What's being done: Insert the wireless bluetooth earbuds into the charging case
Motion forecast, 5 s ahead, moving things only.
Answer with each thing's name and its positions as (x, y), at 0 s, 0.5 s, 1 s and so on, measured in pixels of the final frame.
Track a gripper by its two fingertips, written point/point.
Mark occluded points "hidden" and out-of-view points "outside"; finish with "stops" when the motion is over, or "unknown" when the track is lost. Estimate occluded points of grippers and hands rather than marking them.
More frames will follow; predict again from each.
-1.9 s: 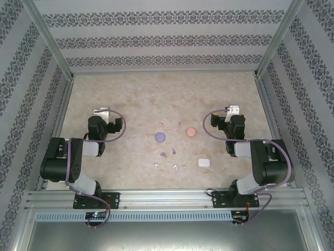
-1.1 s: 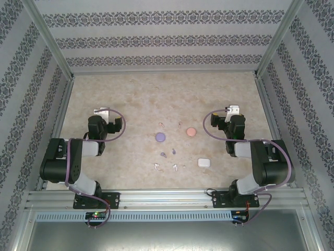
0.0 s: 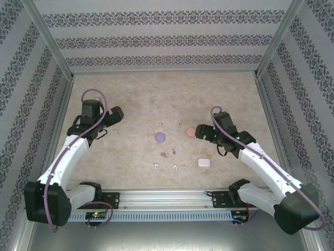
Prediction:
white charging case: (204, 163) (204, 163) (204, 163) (204, 163) (199, 157) (170, 124) (165, 117) (160, 110) stops
robot's left gripper: (103, 120)/(119, 112) (119, 120)/(136, 115) (121, 120)/(138, 115) (122, 120)/(139, 116) (120, 124)/(137, 117) (132, 122)/(144, 117) (145, 117)/(154, 116) (154, 113)/(160, 112) (158, 111)/(161, 111) (159, 111)/(161, 111) (162, 109)/(164, 109)
robot's right gripper: (200, 131)/(217, 135) (199, 157)/(216, 161) (198, 160)/(213, 163) (198, 160)/(209, 162) (194, 153)/(204, 155) (167, 119)/(175, 124) (159, 106)/(164, 114) (158, 103)/(162, 112) (157, 104)/(161, 112) (157, 104)/(161, 112) (175, 91)/(181, 102)

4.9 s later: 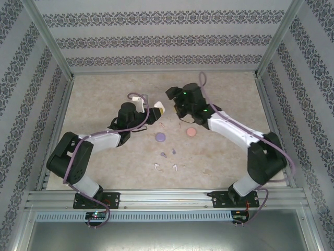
white charging case: (159, 108) (167, 107) (168, 108) (168, 108) (168, 108) (168, 104) (168, 101) (169, 100) (169, 99) (171, 99) (177, 99)
robot's left gripper: (160, 110)/(162, 110) (167, 110)/(169, 110) (168, 111)/(170, 112) (168, 112)/(169, 113) (168, 112)/(169, 112) (168, 108)/(170, 108) (169, 105)/(170, 105) (170, 105)/(171, 105) (171, 104)/(172, 104) (167, 106)/(172, 108) (153, 103)/(164, 108)
robot's right gripper: (168, 94)/(174, 106) (183, 104)/(191, 108) (171, 111)/(178, 112) (179, 109)/(185, 111) (177, 109)/(182, 110) (175, 105)/(177, 106) (173, 103)/(175, 105) (173, 102)/(174, 104) (174, 102)/(174, 102) (175, 103)/(175, 103) (183, 104)/(183, 104)

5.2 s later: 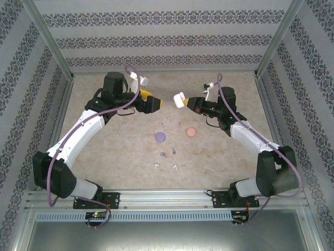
white charging case: (180, 100) (176, 106) (173, 107) (171, 108) (170, 108) (169, 108) (169, 107) (160, 105) (148, 103) (134, 105) (121, 106)
robot's left gripper: (152, 96)/(163, 103) (161, 105)/(167, 111) (166, 105)/(170, 109) (167, 107)/(169, 110) (168, 108)/(170, 111) (168, 110)/(169, 111) (168, 111)/(169, 112) (162, 110)/(163, 111) (149, 105)/(151, 107) (133, 105)/(136, 107) (122, 108)/(126, 109)
robot's right gripper: (184, 102)/(185, 102) (181, 106)/(181, 106) (176, 107)/(177, 107) (174, 108)/(175, 108) (172, 107)/(173, 107) (173, 107)/(173, 107) (172, 107)/(173, 107) (176, 103)/(183, 103) (186, 116)/(204, 116) (195, 118)/(213, 123) (162, 148)/(176, 147)

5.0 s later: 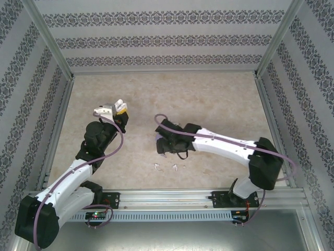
white charging case: (121, 106) (118, 105) (116, 104) (114, 104) (115, 104) (116, 104) (117, 104) (118, 104) (121, 105) (132, 107) (150, 107)
robot's left gripper: (122, 109)/(126, 109) (116, 105)/(120, 105) (116, 105)/(120, 105) (117, 105)/(121, 106) (118, 105)/(121, 106) (119, 106)/(122, 106) (119, 106)/(123, 106) (121, 106)/(124, 107) (123, 107)/(126, 108) (134, 108)/(137, 109) (151, 109)/(154, 111)
robot's right gripper: (162, 147)/(177, 146) (153, 162)/(166, 161) (153, 163)/(163, 164) (155, 164)/(162, 164) (155, 164)/(162, 165) (155, 164)/(162, 165) (155, 164)/(161, 165) (156, 164)/(161, 165) (156, 161)/(160, 161) (166, 133)/(169, 133) (180, 101)/(184, 102)

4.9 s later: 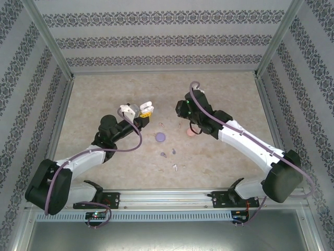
white charging case: (147, 108) (162, 104) (165, 99) (167, 97) stops
robot's left gripper: (148, 110)/(151, 113) (163, 105)/(165, 109) (167, 100)/(170, 104) (170, 98)/(172, 101) (171, 98)/(173, 102) (170, 98)/(173, 102) (172, 101)/(174, 104) stops
robot's right gripper: (179, 106)/(183, 107) (178, 88)/(181, 88) (173, 91)/(176, 90) (168, 94)/(171, 94) (166, 94)/(169, 94) (166, 95)/(168, 94) (166, 97)/(168, 97) (168, 97)/(171, 97) (165, 98)/(167, 97) (165, 99)/(169, 98) (165, 98)/(173, 96)

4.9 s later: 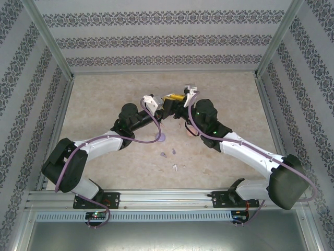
white charging case: (169, 100) (167, 97) (159, 104) (151, 108) (145, 109) (144, 110) (144, 110) stops
white earbud: hidden (165, 100) (157, 107) (149, 112) (143, 113) (142, 113) (142, 113) stops
robot's left gripper: (170, 102)/(173, 105) (169, 98)/(172, 102) (161, 105)/(164, 108) (152, 110)/(156, 113) (146, 110)/(149, 113) stops
robot's right gripper: (164, 98)/(172, 97) (172, 96)/(182, 96) (188, 109)/(200, 112) (179, 148)/(190, 149) (172, 164)/(182, 162) (171, 166)/(180, 163) (171, 166)/(178, 164) (171, 166)/(178, 164) (172, 167)/(178, 164) (172, 166)/(177, 164) (176, 158)/(180, 157)

